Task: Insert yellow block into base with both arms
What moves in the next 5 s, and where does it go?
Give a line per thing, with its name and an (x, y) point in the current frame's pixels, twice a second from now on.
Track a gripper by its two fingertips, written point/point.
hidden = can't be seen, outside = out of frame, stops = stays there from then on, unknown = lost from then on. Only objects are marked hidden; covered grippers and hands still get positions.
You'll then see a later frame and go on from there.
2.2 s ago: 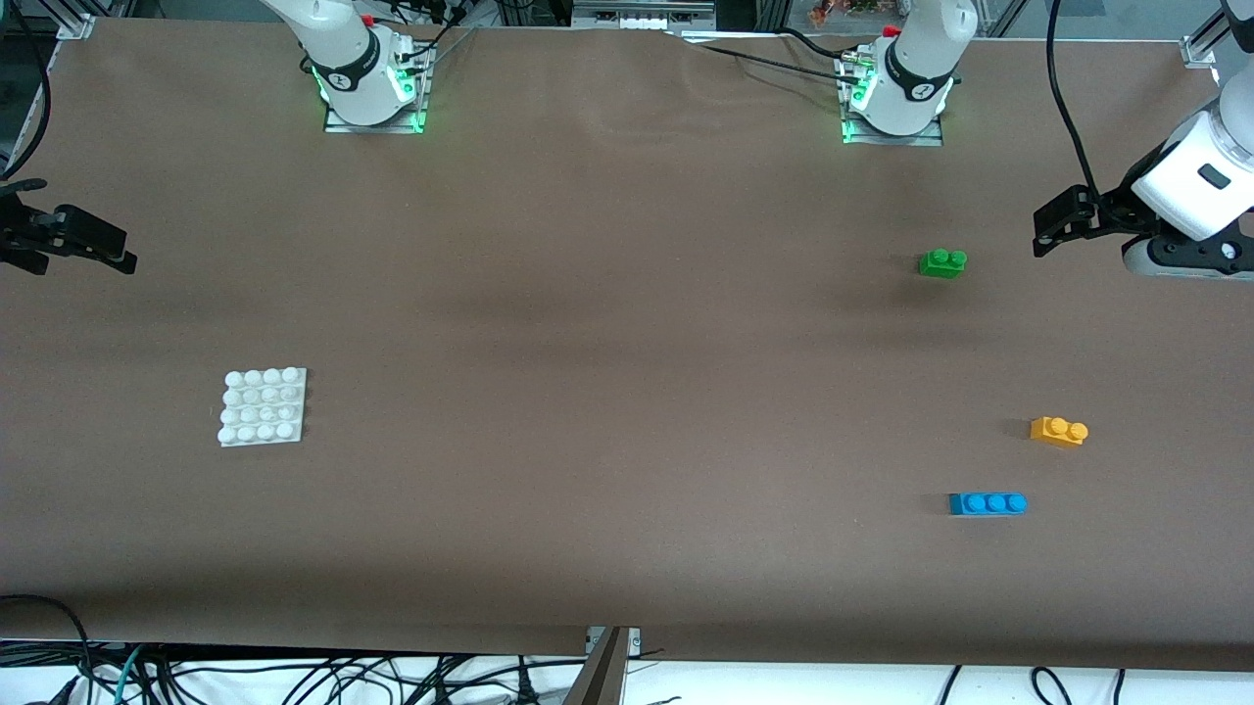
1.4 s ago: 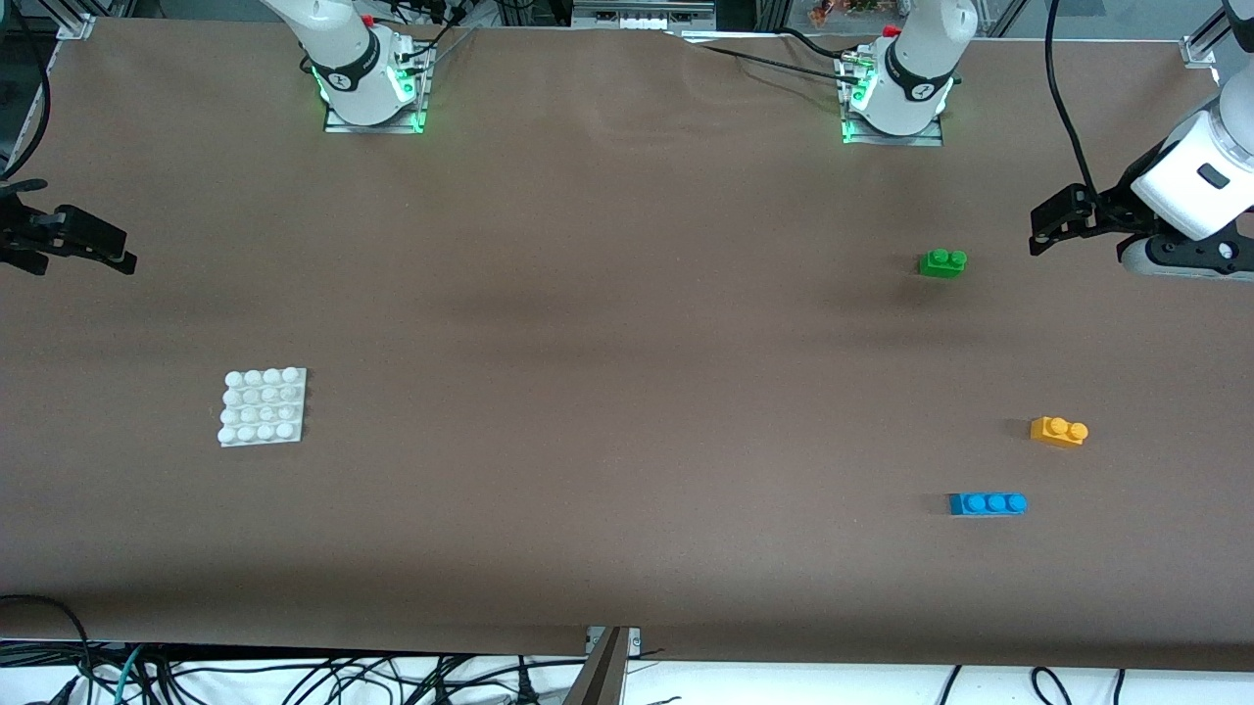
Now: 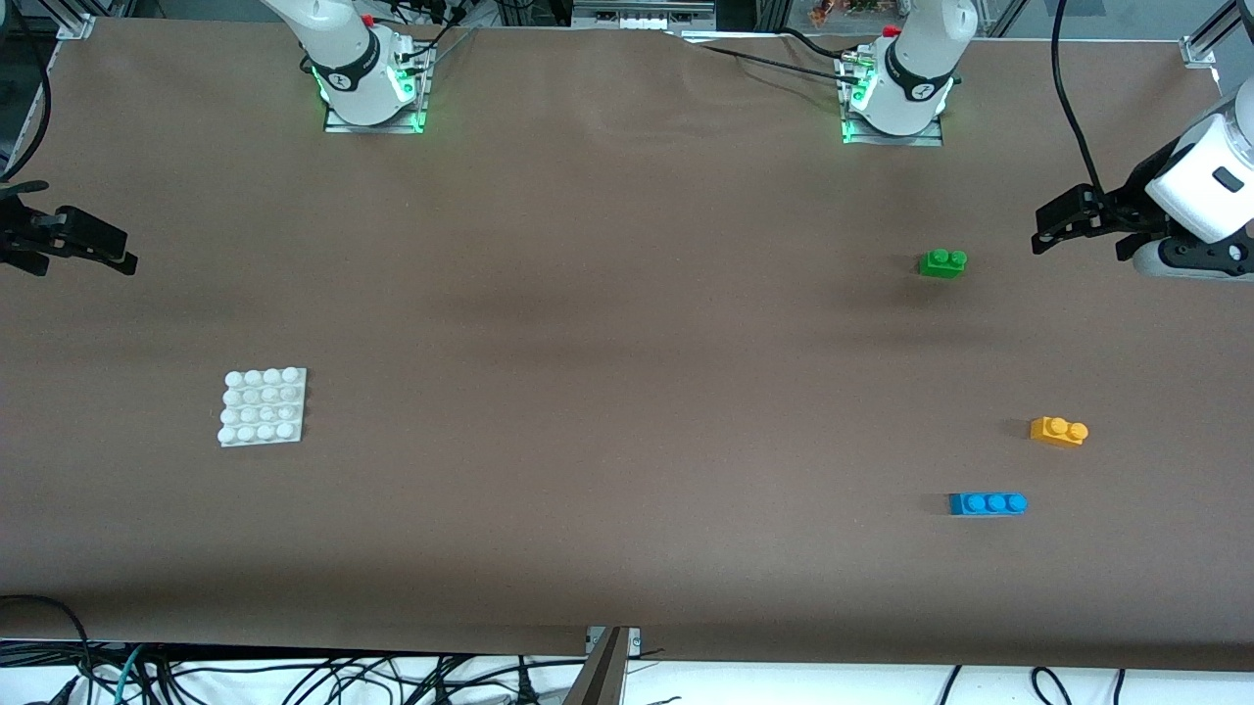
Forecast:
white studded base: (263, 405) (263, 405) (263, 405) (263, 405) (263, 405) (263, 405) (263, 405) (263, 405) (263, 405) (272, 407) (312, 412)
robot's right gripper: (49, 267)/(130, 267) (49, 267)/(130, 267) (49, 267)/(130, 267) (59, 286)/(135, 289) (80, 334)/(148, 342) (151, 390)/(211, 396) (193, 400)/(248, 404) (213, 405)/(266, 409) (222, 405)/(274, 409) (225, 406)/(277, 410) (273, 416)/(324, 415)

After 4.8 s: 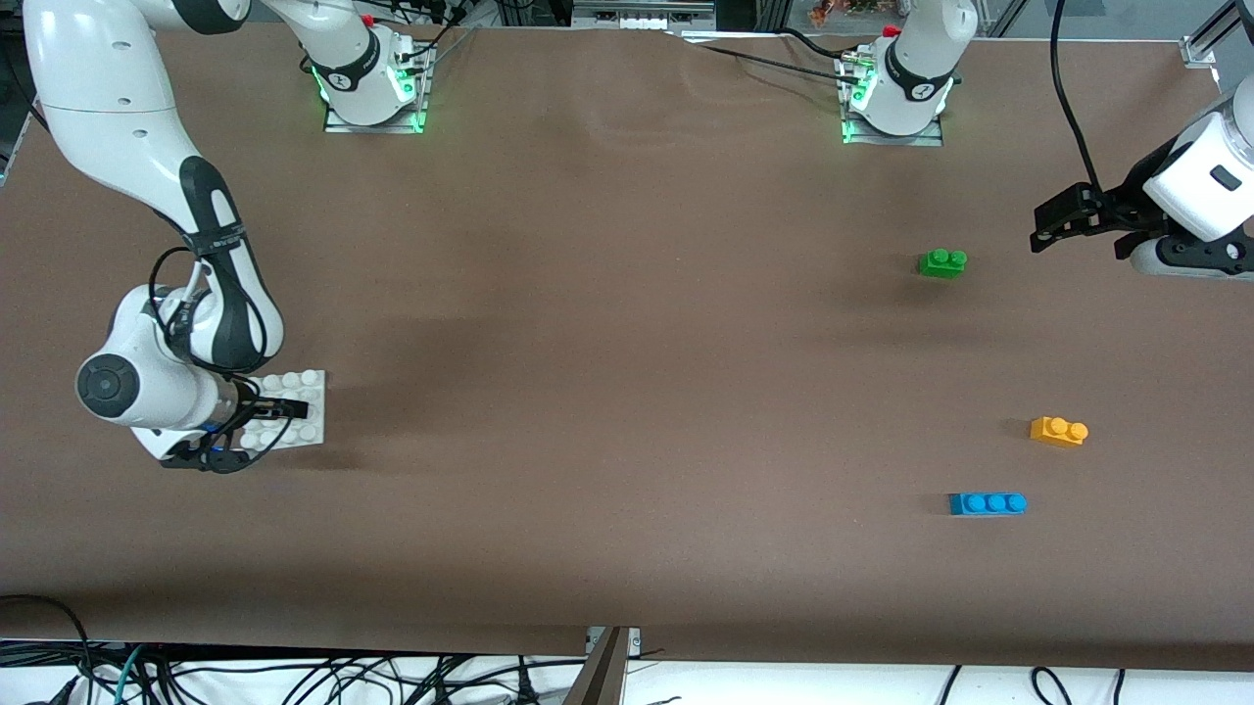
white studded base: (282, 409) (348, 415) (418, 408) (490, 402) (562, 394) (623, 382) (667, 369) (677, 365) stops
robot's right gripper: (244, 411)/(295, 413) (311, 420)/(361, 418) (391, 412)/(441, 415) (454, 403)/(504, 408) (529, 394)/(579, 399) (593, 380)/(642, 384) (640, 365)/(688, 369) (653, 362)/(702, 365) (642, 370)/(694, 372) (546, 408)/(607, 403) (407, 439)/(475, 434)

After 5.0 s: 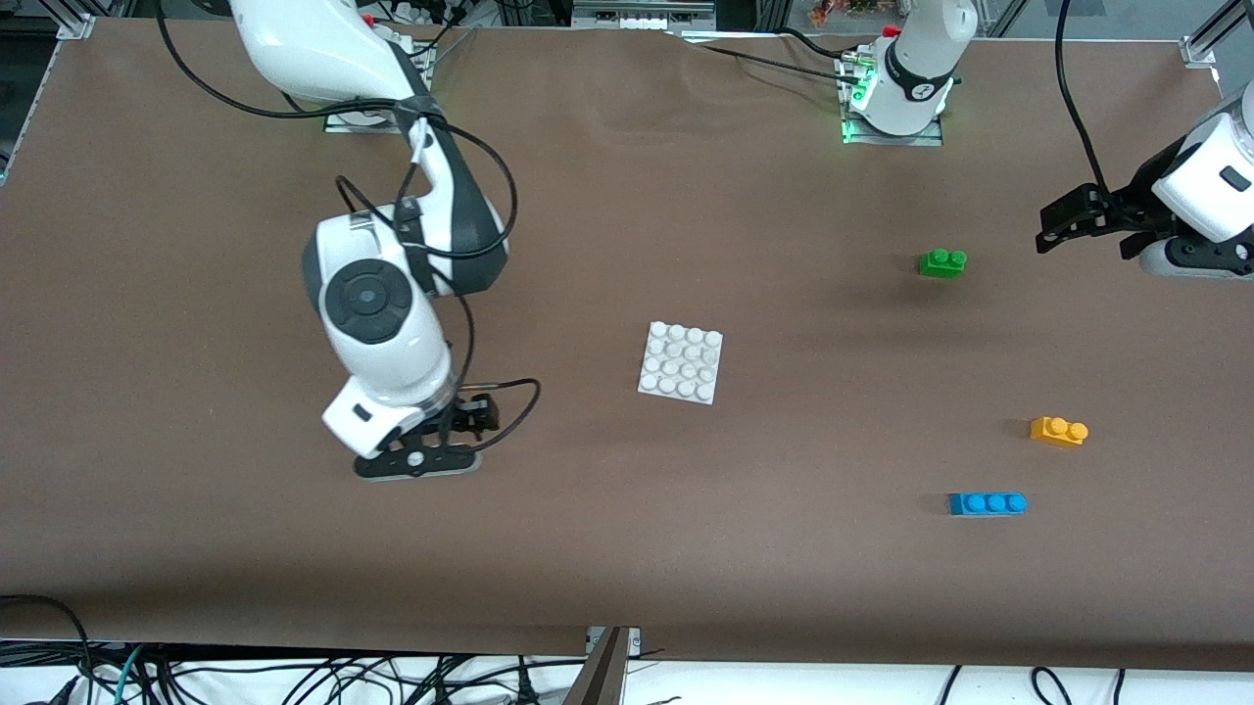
yellow block: (1058, 431) (1058, 431) (1058, 431) (1058, 431) (1058, 431) (1058, 431) (1058, 431) (1058, 431) (1053, 430) (1034, 423) (1015, 415)
robot's left gripper: (1041, 245)/(1119, 249) (1055, 259)/(1130, 260) (1104, 321)/(1180, 326) (1097, 397)/(1169, 408) (1095, 454)/(1164, 472) (1072, 452)/(1132, 466) (1039, 437)/(1093, 454) (1024, 426)/(1074, 441) (1027, 428)/(1070, 441) (1029, 431)/(1065, 442) (987, 411)/(1025, 421)
robot's right gripper: (410, 439)/(477, 433) (340, 440)/(411, 436) (217, 430)/(292, 425) (128, 378)/(206, 374) (18, 341)/(105, 337) (17, 327)/(106, 321) (26, 312)/(113, 306) stops

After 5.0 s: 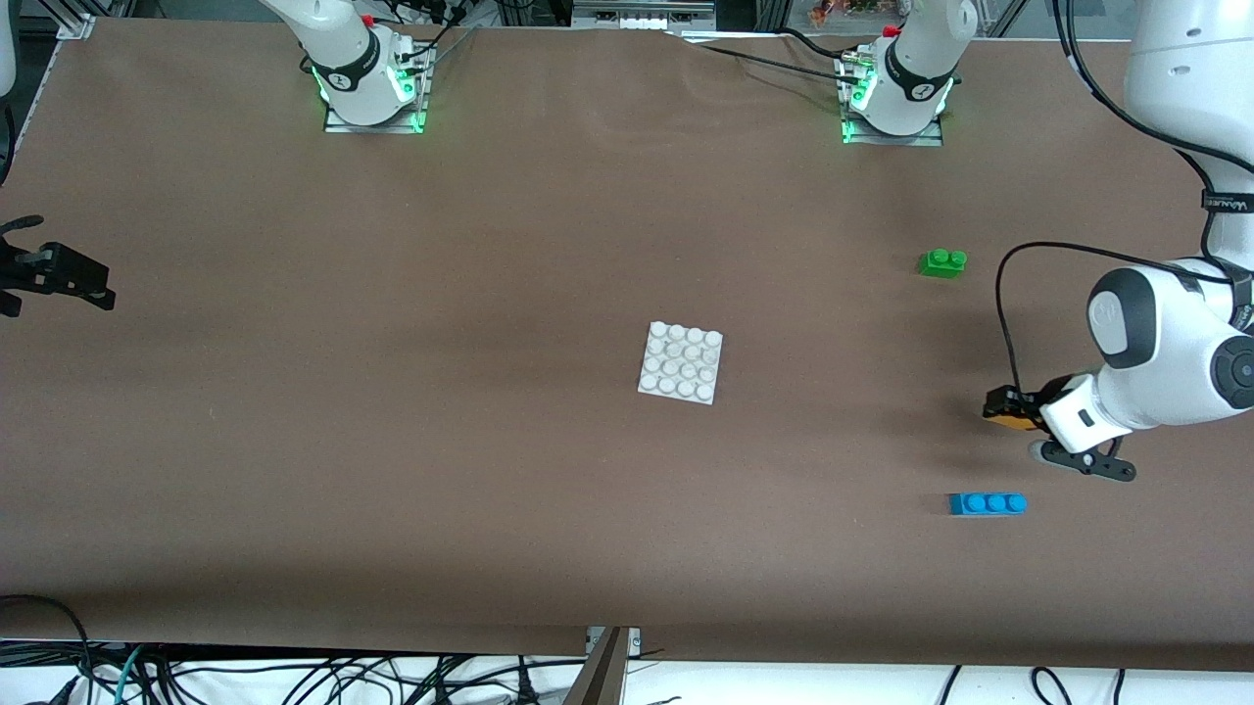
yellow block: (1015, 415) hidden hidden hidden hidden hidden hidden (684, 349) stops
robot's left gripper: (989, 412)/(1026, 422) (885, 386)/(925, 393) (751, 353)/(792, 358) (683, 355)/(721, 359) (663, 349)/(699, 354) (662, 348)/(698, 353) (664, 348)/(699, 353) (654, 344)/(704, 349) (659, 342)/(712, 346) (752, 340)/(814, 336) (935, 332)/(1004, 330)

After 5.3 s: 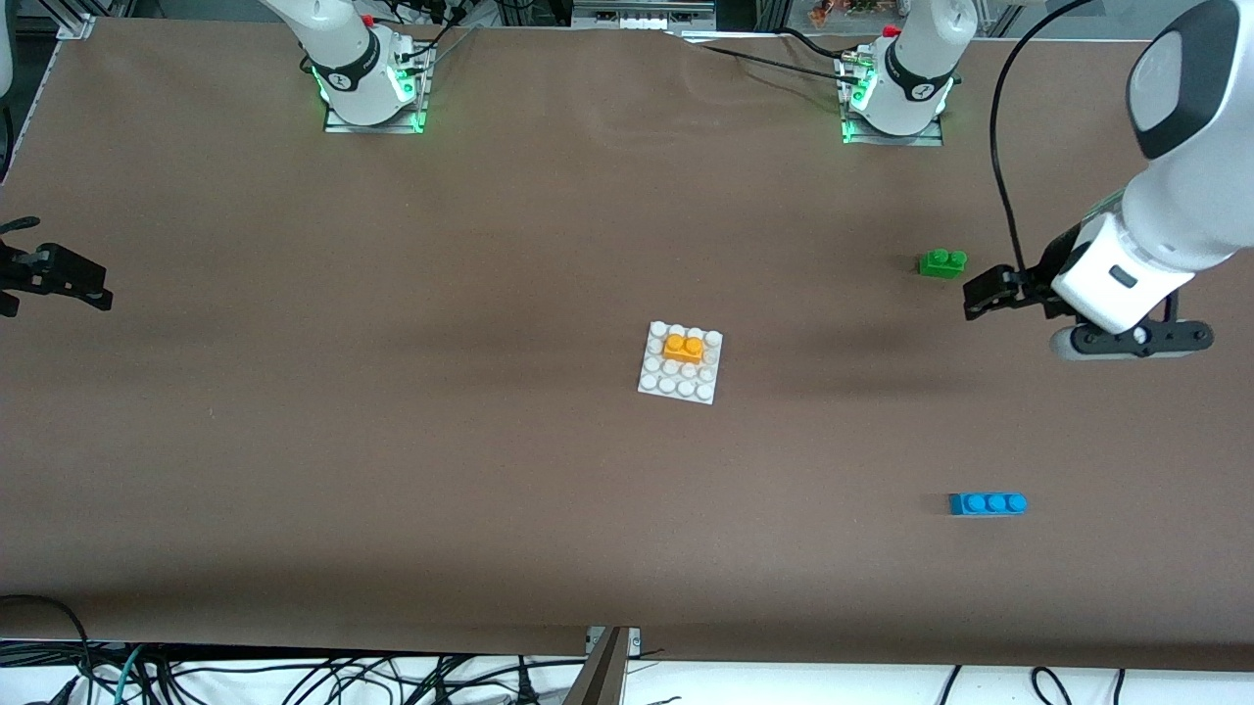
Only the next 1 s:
robot's left gripper: (971, 310)/(1044, 308) (993, 287)/(1068, 286) (987, 268)/(1062, 267)

